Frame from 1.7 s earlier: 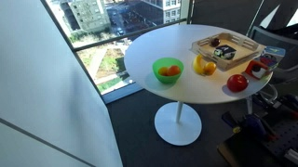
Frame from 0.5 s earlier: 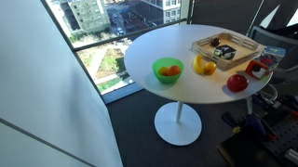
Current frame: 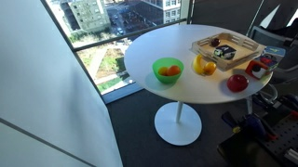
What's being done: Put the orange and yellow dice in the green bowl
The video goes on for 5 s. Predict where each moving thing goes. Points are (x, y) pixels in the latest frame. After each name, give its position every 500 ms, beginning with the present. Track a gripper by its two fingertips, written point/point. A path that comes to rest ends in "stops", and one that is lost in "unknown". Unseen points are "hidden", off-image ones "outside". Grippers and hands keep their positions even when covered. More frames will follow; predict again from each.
orange and yellow soft picture dice: (261, 67) (261, 67) (261, 67) (261, 67) (261, 67) (262, 68) (263, 69) (265, 69) (270, 66) (270, 55) (261, 44)
gripper: outside/(287, 46) (287, 44)/(274, 52) (281, 50)/(268, 58) (277, 56)/(264, 63) (272, 57)/(260, 65) (270, 59)/(258, 66) (269, 61)/(259, 69) (270, 65)/(263, 70) (277, 62)/(272, 66) (277, 49)/(271, 54) (268, 39)/(263, 43)

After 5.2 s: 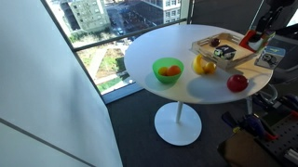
orange and yellow soft picture dice: (257, 40) (246, 36) (244, 36) (243, 37) (240, 37) (227, 36) (212, 38) (199, 41) (190, 44) (182, 48) (177, 51)
gripper: (262, 34)/(257, 39) (251, 30)/(247, 35) (250, 31)/(245, 36) (249, 31)/(245, 36) (245, 32)/(241, 37) (232, 30)/(229, 35) (216, 32)/(213, 38) (203, 35)/(200, 41) (192, 37)/(190, 43) (185, 43)/(182, 48) (180, 45)/(178, 50)

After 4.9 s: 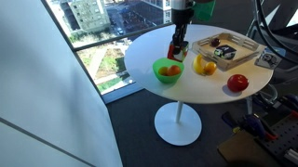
orange and yellow soft picture dice: (178, 51) (175, 52) (175, 51) (174, 52) (173, 54) (171, 55) (169, 57) (167, 58) stops
gripper: (181, 45)/(178, 50) (178, 46)/(175, 51) (177, 46)/(175, 51) (177, 46)/(175, 51) (176, 47)/(173, 53) (174, 50)/(171, 55) (173, 49)/(169, 56) (173, 46)/(168, 58) (172, 45)/(166, 56) (172, 41)/(166, 52) (177, 38)/(168, 48)

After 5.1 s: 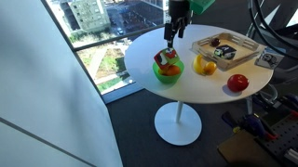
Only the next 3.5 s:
gripper: (180, 38)/(171, 47) (192, 36)/(181, 44) (206, 32)/(194, 39) (216, 23)/(204, 31) (225, 12)/(212, 20) (234, 4)/(220, 11) (243, 5)/(229, 11) (247, 7)/(233, 13)

